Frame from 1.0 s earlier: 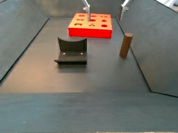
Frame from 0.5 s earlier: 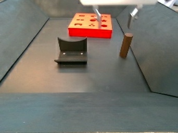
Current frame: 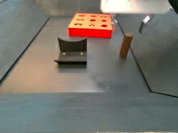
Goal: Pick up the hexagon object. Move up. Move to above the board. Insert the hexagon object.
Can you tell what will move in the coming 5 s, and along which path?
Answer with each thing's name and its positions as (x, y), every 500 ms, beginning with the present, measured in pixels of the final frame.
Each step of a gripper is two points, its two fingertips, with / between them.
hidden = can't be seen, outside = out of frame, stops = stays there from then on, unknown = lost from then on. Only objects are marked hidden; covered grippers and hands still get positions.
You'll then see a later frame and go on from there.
brown hexagonal peg: (126, 46) (126, 46) (126, 46) (125, 44) (124, 42) (126, 35) (127, 20) (127, 7) (127, 2) hidden hidden
gripper: (115, 31)/(138, 32) (118, 39)/(139, 40) (121, 45)/(130, 46) (120, 44)/(128, 44) (118, 43)/(127, 44) (121, 34)/(130, 35) (121, 20)/(131, 21) (123, 2)/(133, 4) outside outside outside

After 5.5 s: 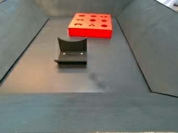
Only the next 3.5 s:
brown hexagonal peg: hidden hidden hidden hidden (105, 6) (104, 11) (104, 16) (109, 17)
gripper: outside outside outside outside (101, 4)/(109, 5) (99, 14)/(106, 15) (99, 15)/(106, 16) (105, 18)/(112, 19)

